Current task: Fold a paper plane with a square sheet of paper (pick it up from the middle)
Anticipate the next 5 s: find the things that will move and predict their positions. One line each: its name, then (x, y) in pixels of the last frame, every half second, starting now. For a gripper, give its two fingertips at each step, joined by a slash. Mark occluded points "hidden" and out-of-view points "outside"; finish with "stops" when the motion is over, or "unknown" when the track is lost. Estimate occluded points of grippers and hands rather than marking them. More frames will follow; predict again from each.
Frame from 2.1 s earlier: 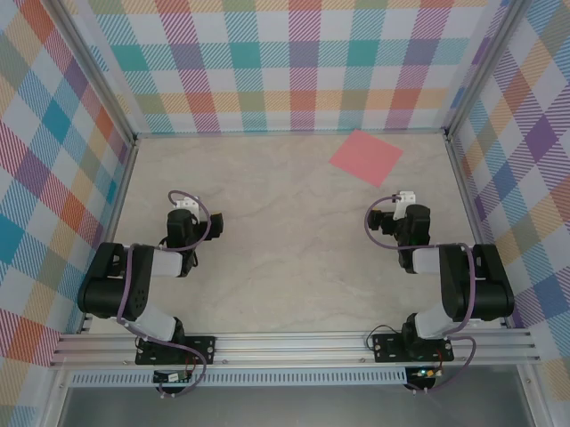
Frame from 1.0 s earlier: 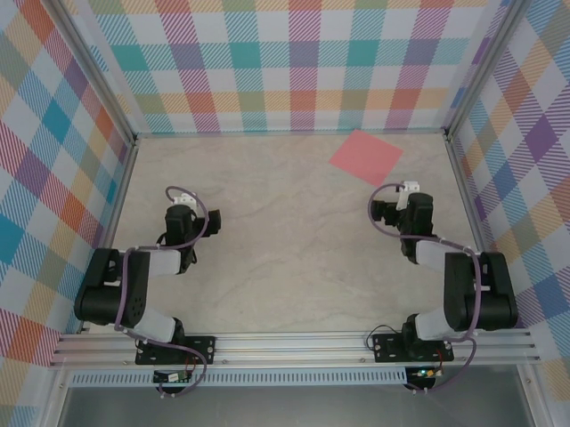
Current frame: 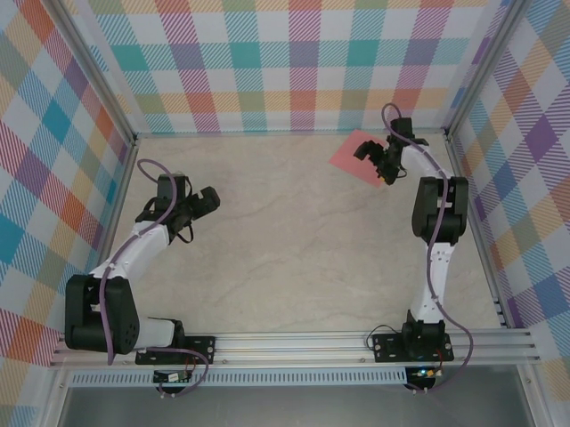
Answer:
pink paper sheet: (366, 157) (344, 196) (327, 229) (326, 242) (326, 254) (326, 264) (326, 264) (326, 264) (310, 255) (291, 242) (288, 241)
robot's left gripper: (184, 211)/(211, 197) (189, 214)/(216, 201) (201, 219)/(228, 207) (201, 225)/(228, 211) (204, 226)/(230, 212) (212, 232)/(239, 219) (215, 235)/(242, 223) (215, 235)/(243, 224) (216, 236)/(243, 225) (227, 241)/(251, 226) (240, 244)/(257, 224)
robot's right gripper: (358, 158)/(378, 175) (355, 173)/(374, 190) (319, 244)/(343, 260) (301, 207)/(327, 220) (282, 225)/(308, 230) (292, 250)/(323, 249) (308, 258)/(338, 259) (310, 260)/(338, 262) (313, 261)/(337, 263) (303, 246)/(309, 247) (281, 236)/(289, 239)

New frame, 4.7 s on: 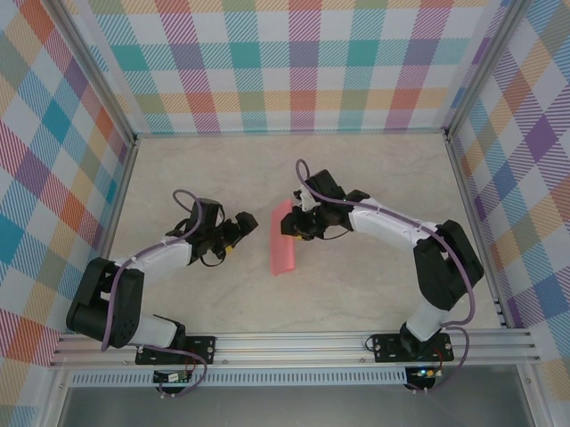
pink paper sheet: (283, 238) (292, 243) (297, 247) stops
robot's left gripper: (235, 243)/(255, 226) (241, 243)/(258, 223) (250, 241)/(268, 223) (259, 242)/(277, 226) (262, 239)/(280, 226) (270, 237)/(284, 227) (271, 237)/(285, 227) (279, 233)/(290, 226) (282, 233)/(290, 227) (283, 231)/(290, 227) (285, 235)/(290, 232)
robot's right gripper: (282, 233)/(287, 234) (288, 240)/(300, 244) (297, 242)/(310, 245) (301, 246)/(314, 249) (301, 244)/(315, 248) (303, 244)/(315, 249) stops

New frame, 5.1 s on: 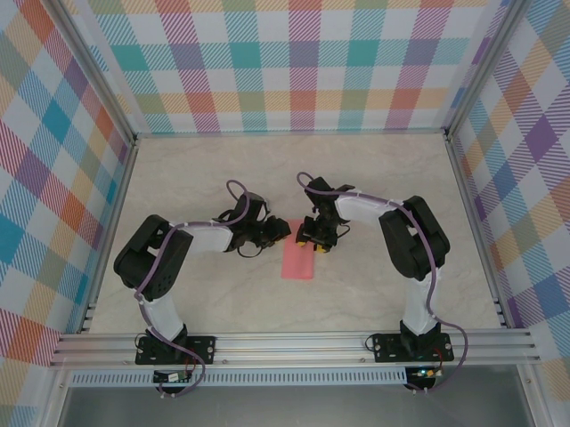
robot's left gripper: (286, 236)/(291, 233) (289, 236)/(292, 234) (291, 237)/(292, 236) (289, 241)/(289, 241) stops
robot's right gripper: (304, 248)/(317, 252) (303, 247)/(317, 252) (303, 248)/(317, 252) (303, 247)/(317, 252) (317, 235)/(332, 240) (301, 237)/(301, 237) (300, 243)/(300, 243) (318, 248)/(318, 248) (314, 232)/(314, 232) (310, 239)/(310, 239) (316, 230)/(316, 230)

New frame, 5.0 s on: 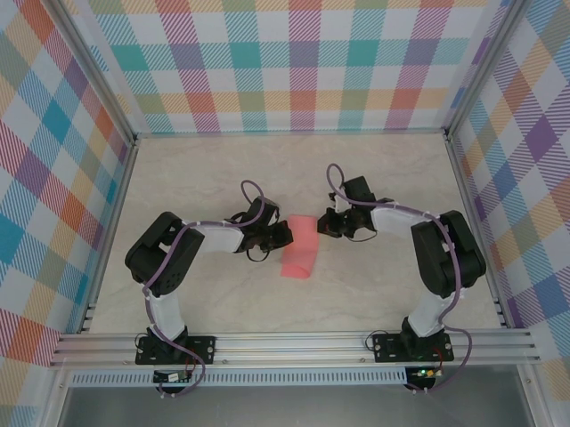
robot's right gripper: (317, 231)/(317, 231) (312, 230)/(312, 230) (325, 222)/(325, 222) (302, 252)/(302, 252) (308, 266)/(308, 266) (314, 275)/(314, 275) (301, 254)/(301, 254) (307, 273)/(307, 273) (312, 260)/(312, 260) (305, 235)/(305, 235) (325, 222)/(325, 222)

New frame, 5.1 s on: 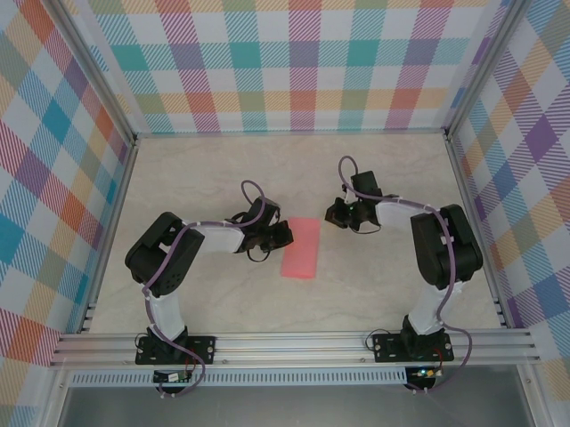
pink paper sheet: (301, 247) (300, 247) (301, 247) (301, 247) (301, 246) (289, 246) (288, 247) (288, 248) (305, 244) (314, 254) (312, 252)
robot's left gripper: (289, 244)/(289, 244) (289, 244)/(289, 244) (289, 244)/(289, 244) (289, 244)/(289, 244) (290, 242)/(290, 242) (267, 231)/(273, 229) (248, 243)/(256, 240) (259, 246)/(267, 242) (282, 254)/(288, 251) (302, 259)/(304, 259) (308, 262)/(308, 262)
robot's right gripper: (325, 219)/(325, 219) (303, 250)/(303, 250) (313, 266)/(313, 266) (303, 247)/(303, 247) (316, 255)/(316, 255) (303, 259)/(303, 259) (295, 234)/(295, 234) (293, 228)/(293, 228) (324, 231)/(324, 231) (331, 249)/(331, 249) (318, 259)/(318, 259)

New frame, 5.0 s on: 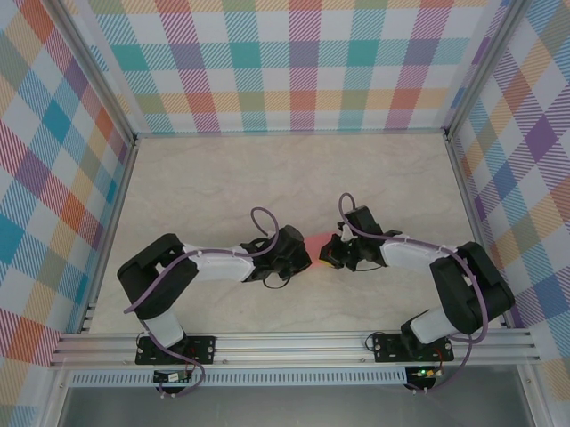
robot's left gripper: (308, 262)/(308, 262) (306, 265)/(306, 265) (306, 266)/(306, 266) (303, 269)/(303, 269) (302, 270)/(302, 270) (300, 267)/(300, 267) (297, 267)/(297, 267) (304, 261)/(304, 261) (304, 264)/(304, 264) (280, 270)/(280, 270) (262, 268)/(262, 268)
robot's right gripper: (319, 259)/(319, 259) (313, 263)/(313, 263) (314, 265)/(314, 265) (321, 264)/(321, 264) (346, 257)/(346, 257) (340, 246)/(341, 246) (320, 260)/(320, 260) stops

